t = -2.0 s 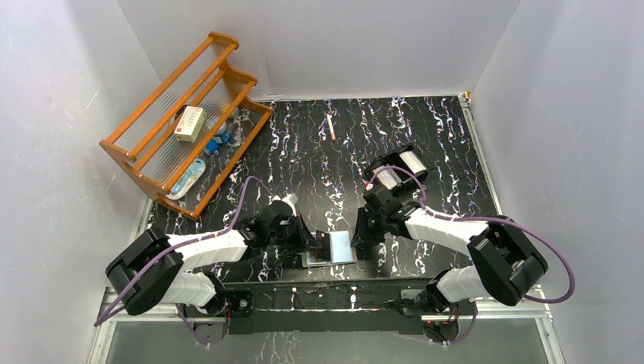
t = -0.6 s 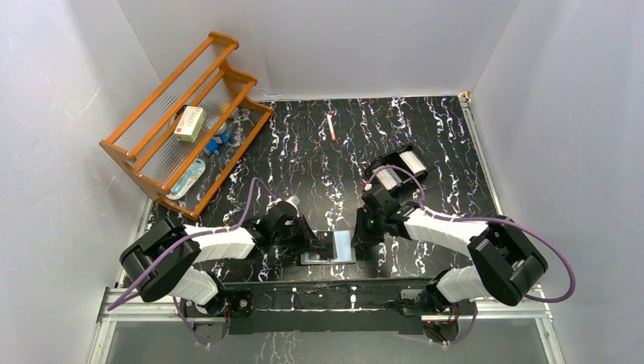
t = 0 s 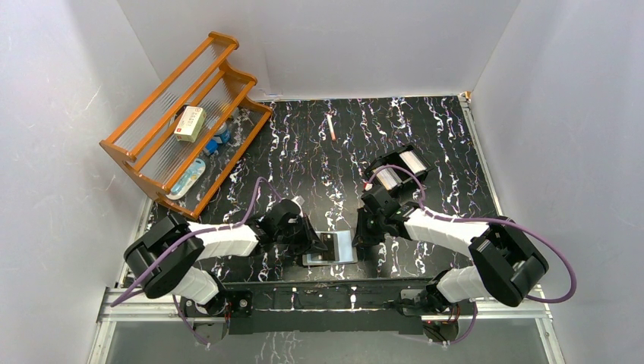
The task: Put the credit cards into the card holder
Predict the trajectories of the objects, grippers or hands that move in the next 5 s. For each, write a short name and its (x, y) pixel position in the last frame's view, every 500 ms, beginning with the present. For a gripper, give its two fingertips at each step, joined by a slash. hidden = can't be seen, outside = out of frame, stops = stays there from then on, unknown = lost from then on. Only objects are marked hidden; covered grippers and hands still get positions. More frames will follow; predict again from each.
black credit card: (325, 246) (324, 246) (324, 246) (330, 246) (337, 246) (341, 247) stops
robot's left gripper: (326, 249)/(326, 249) (323, 248)/(332, 244) (319, 245)/(331, 242) (325, 243)/(336, 240) (334, 247)/(344, 244) (336, 243)/(346, 240) (313, 245)/(328, 242) (297, 251)/(312, 248) (303, 252)/(312, 250) (317, 241)/(317, 241) (316, 244)/(324, 242)
robot's right gripper: (353, 243)/(356, 243) (354, 239)/(357, 240) (354, 236)/(356, 236) (355, 241)/(357, 241) (355, 242)/(356, 242) (357, 242)/(360, 243) (350, 232)/(353, 232) (341, 240)/(344, 240) stops

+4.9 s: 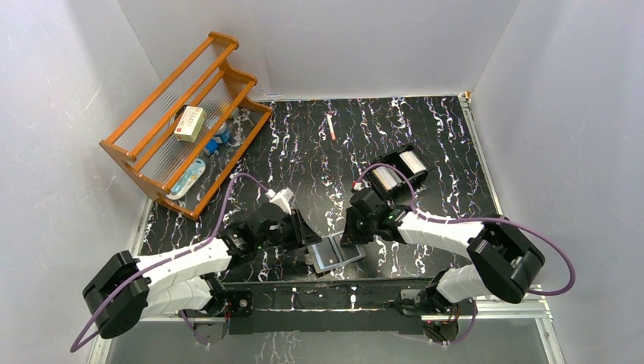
robot's left gripper: (318, 240)/(321, 239) (306, 248)/(320, 244) (308, 248)/(315, 246) (319, 242)/(321, 241) stops

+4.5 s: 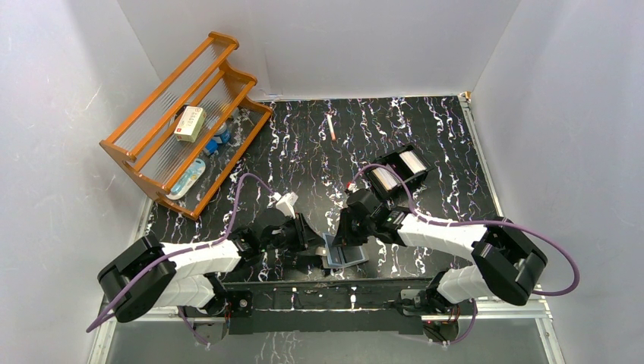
card holder with clear sleeves: (344, 250) (340, 250) (337, 249) (337, 251) (339, 256) (339, 256) (337, 256) (334, 255) (331, 250) stops
black credit card: (351, 249) (349, 250) (347, 251) (345, 253) (344, 255) (344, 256) (342, 257) (340, 257) (337, 251) (339, 247) (340, 246)
robot's left gripper: (323, 242)/(324, 241) (323, 244)/(323, 244) (319, 236)/(319, 236) (319, 241)/(324, 241) (321, 240)/(325, 240) (322, 243)/(324, 243) (322, 242)/(322, 242) (322, 241)/(322, 241) (321, 227)/(321, 227) (322, 225)/(322, 225) (310, 233)/(314, 231)
robot's right gripper: (333, 243)/(335, 243) (333, 243)/(335, 243) (338, 242)/(340, 242) (333, 244)/(335, 244) (328, 247)/(331, 247) (328, 248)/(330, 248) (329, 248)/(331, 248) (327, 248)/(330, 248) (332, 226)/(342, 225) (349, 206)/(363, 204) (379, 169)/(396, 167)

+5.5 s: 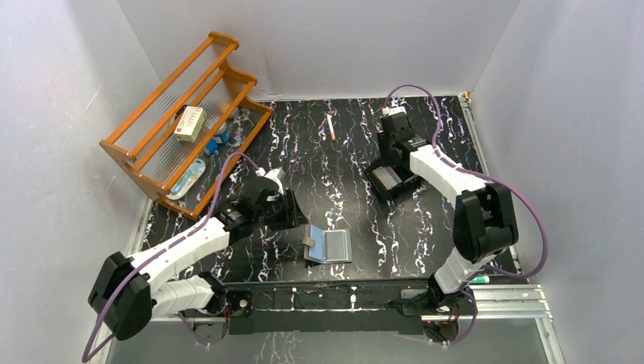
black credit card: hidden hidden hidden hidden hidden hidden hidden (343, 215) (331, 233) (327, 240) (326, 243)
robot's left gripper: (297, 223)/(306, 222) (285, 217)/(296, 219) (281, 215)/(292, 218) (281, 215)/(292, 217) (280, 215)/(292, 218) (281, 215)/(292, 218) (289, 222)/(301, 223) (298, 239)/(311, 239) (299, 251)/(302, 251) (297, 256)/(298, 256) (297, 256)/(298, 255)
robot's right gripper: (389, 160)/(407, 157) (398, 167)/(414, 161) (406, 167)/(416, 163) (409, 166)/(415, 163) (410, 161)/(412, 160) (404, 159)/(404, 159) (382, 159)/(382, 159) (357, 194)/(357, 194) (340, 224)/(340, 224) (334, 237)/(334, 237) (332, 240)/(332, 240)

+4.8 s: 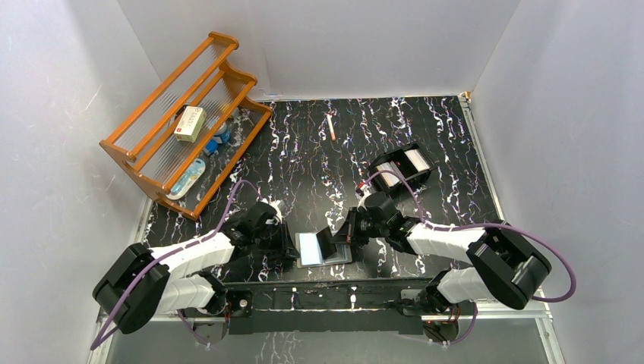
black credit card: (326, 242) (325, 243) (324, 245) (325, 248) (323, 246) (321, 244) (319, 245) (317, 245) (315, 246) stops
robot's right gripper: (332, 240)/(332, 240) (332, 241)/(332, 241) (332, 242)/(332, 242) (331, 247)/(331, 247) (329, 244)/(329, 244) (327, 243)/(327, 243) (328, 236)/(336, 237) (317, 242)/(326, 242) (311, 247)/(321, 247) (311, 243)/(321, 242) (322, 229)/(340, 229)

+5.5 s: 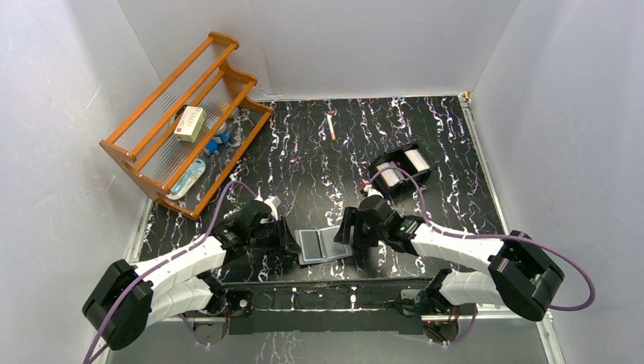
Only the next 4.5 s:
robot's left gripper: (297, 251)/(300, 250) (297, 251)/(299, 250) (298, 252)/(300, 252) (305, 248)/(307, 248) (288, 249)/(294, 248) (302, 236)/(312, 236) (300, 244)/(311, 246) (287, 244)/(291, 245) (299, 242)/(312, 244) (298, 243)/(315, 248)
robot's right gripper: (335, 238)/(353, 240) (332, 241)/(350, 244) (330, 239)/(343, 243) (332, 238)/(337, 240) (346, 237)/(346, 237) stops

